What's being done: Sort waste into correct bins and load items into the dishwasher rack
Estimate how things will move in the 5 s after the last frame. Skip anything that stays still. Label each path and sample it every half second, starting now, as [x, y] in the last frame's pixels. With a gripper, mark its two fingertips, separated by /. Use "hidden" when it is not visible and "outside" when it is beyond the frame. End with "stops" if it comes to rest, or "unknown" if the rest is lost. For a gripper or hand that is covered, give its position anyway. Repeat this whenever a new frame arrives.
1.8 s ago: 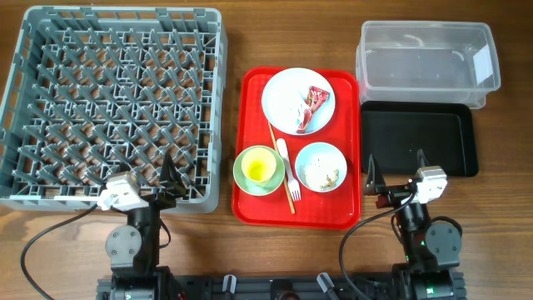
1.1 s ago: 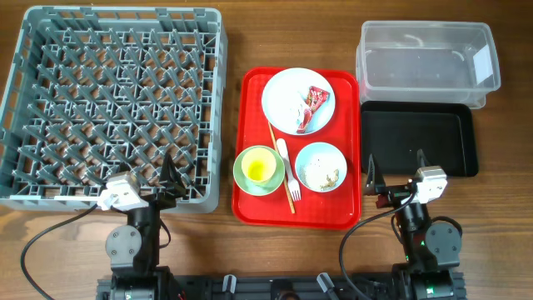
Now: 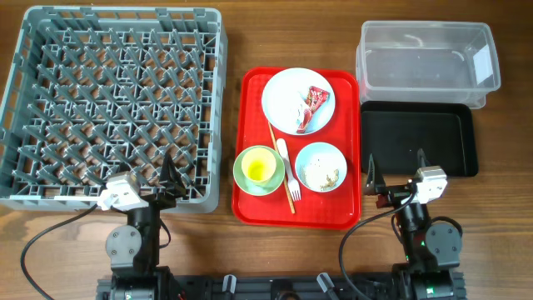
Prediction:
crumpled white napkin: [295, 103] [295, 103] [295, 103] [295, 103] [295, 103] [295, 103] [305, 83] [326, 88] [343, 103] [346, 107] [346, 110]
robot's left gripper: [125, 164]/[167, 155] [127, 167]/[168, 158] [125, 162]/[167, 147] [124, 153]/[167, 138] stops
robot's right gripper: [372, 155]/[417, 150] [367, 156]/[408, 153] [351, 121]/[390, 118] [335, 83]/[371, 78] [282, 78]/[320, 65] [281, 98]/[308, 94] [294, 103]/[295, 103] [361, 55]/[368, 57] [391, 44]/[404, 49] [332, 79]/[347, 80] [335, 105]/[348, 108]

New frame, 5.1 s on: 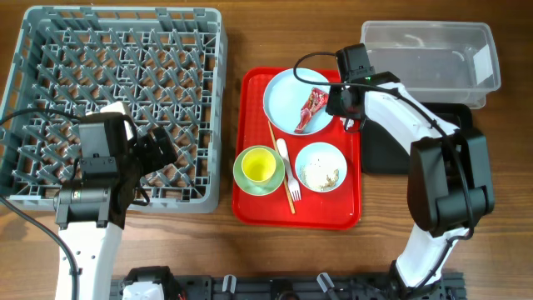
crumpled white napkin: [347, 111] [348, 112] [336, 114] [340, 99] [370, 84] [390, 83] [392, 83] [392, 83] [392, 83] hidden [392, 83]
red snack wrapper: [311, 109] [317, 111] [307, 111] [308, 111] [308, 111] [308, 111] [308, 111] [308, 111] [304, 111] [326, 90] [373, 41]
robot's right gripper: [337, 106]/[349, 109] [342, 108]/[348, 109] [332, 108]/[332, 108] [338, 98]/[338, 98] [390, 48]/[392, 48] [399, 55]/[414, 60] [309, 82]/[338, 82] [288, 108]/[317, 113] [302, 119]/[307, 120] [329, 95]/[329, 95] [384, 45]/[385, 45]

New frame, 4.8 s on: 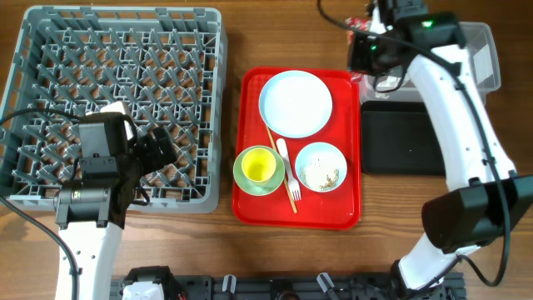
red snack wrapper: [356, 48] [406, 27] [409, 32] [391, 50] [382, 65] hidden [382, 65] stops
robot's right gripper: [361, 61]/[362, 61] [425, 5]/[425, 5] [410, 35]/[410, 35] [393, 47]/[410, 52] [385, 47]/[411, 56] [346, 100]/[369, 103] [317, 134]/[345, 132] [295, 165]/[312, 162] [297, 171]/[313, 168] [289, 156]/[309, 154] [295, 166]/[306, 165]

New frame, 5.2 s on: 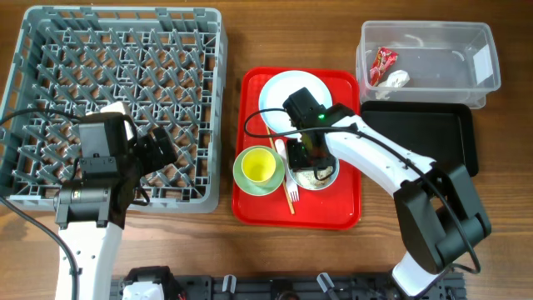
small light blue bowl: [313, 165] [313, 165] [317, 166] [325, 162] [353, 131] [379, 117] [387, 130] [415, 115] [424, 104] [423, 110] [412, 119]
rice and food scraps: [314, 172] [314, 172] [317, 174] [325, 168] [354, 137] [382, 123] [393, 141] [416, 144] [421, 145] stops
robot's right gripper: [296, 167]/[306, 166] [288, 152]/[304, 152] [290, 158]/[303, 159] [299, 160]/[300, 160] [327, 126]/[328, 126] [366, 105]/[367, 105] [388, 111]/[388, 111] [433, 99]/[433, 100] [443, 89]/[443, 89] [438, 96]/[438, 96] [417, 104]/[417, 104]

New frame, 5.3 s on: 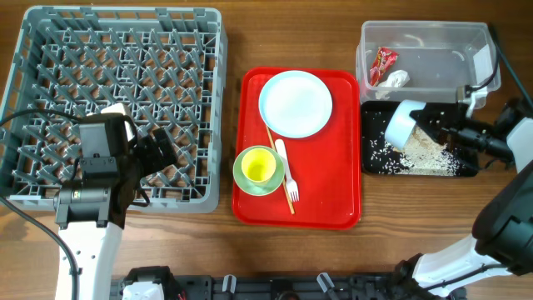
small light blue bowl: [404, 124] [353, 123] [293, 111] stops
yellow cup: [259, 166] [259, 166] [259, 166] [260, 166] [263, 169] [277, 115] [268, 85] [257, 88] [248, 93] [244, 95] [243, 95]
robot's left gripper: [124, 155]/[167, 139] [124, 154]/[167, 139] [124, 154]/[167, 139] [124, 154]/[167, 139] [124, 154]/[167, 139] [137, 141]/[178, 127] [214, 82]/[231, 93] [238, 93]/[238, 120] [241, 92]/[241, 118] [236, 91]/[236, 112] [235, 92]/[236, 110]
robot's right gripper: [410, 115]/[410, 115] [335, 96]/[335, 96] [278, 120]/[283, 117] [274, 129]/[298, 119] [274, 169]/[279, 168] [292, 104]/[293, 104] [283, 83]/[283, 83] [264, 91]/[264, 91] [259, 96]/[259, 96] stops

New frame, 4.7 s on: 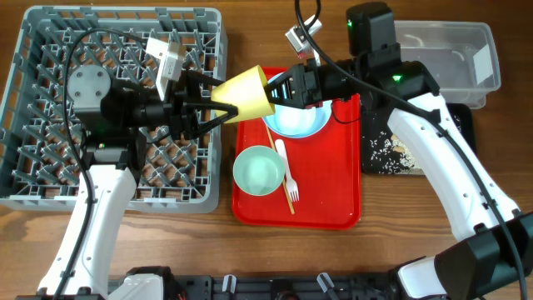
yellow cup: [244, 95] [242, 96] [181, 108] [152, 130] [136, 149] stops
green bowl: [259, 171] [259, 171] [259, 171] [259, 171] [259, 171] [259, 171] [259, 171] [257, 165] [237, 123] [171, 69] [165, 36]
robot's left gripper: [235, 92]/[236, 111] [233, 93]/[234, 109] [168, 108]/[180, 101] [115, 144]/[134, 130] [124, 160]/[142, 146] [125, 128]/[162, 107] [255, 143]/[287, 148] [281, 174]/[282, 174] [268, 124]/[268, 124] [171, 66]/[171, 66] [161, 23]/[161, 23]
robot's right gripper: [259, 97]/[259, 97] [258, 91]/[265, 95] [315, 97]/[330, 102] [384, 108]/[409, 114] [384, 108]/[410, 114] [377, 108]/[417, 116] [400, 100]/[442, 120] [405, 101]/[447, 122] stops

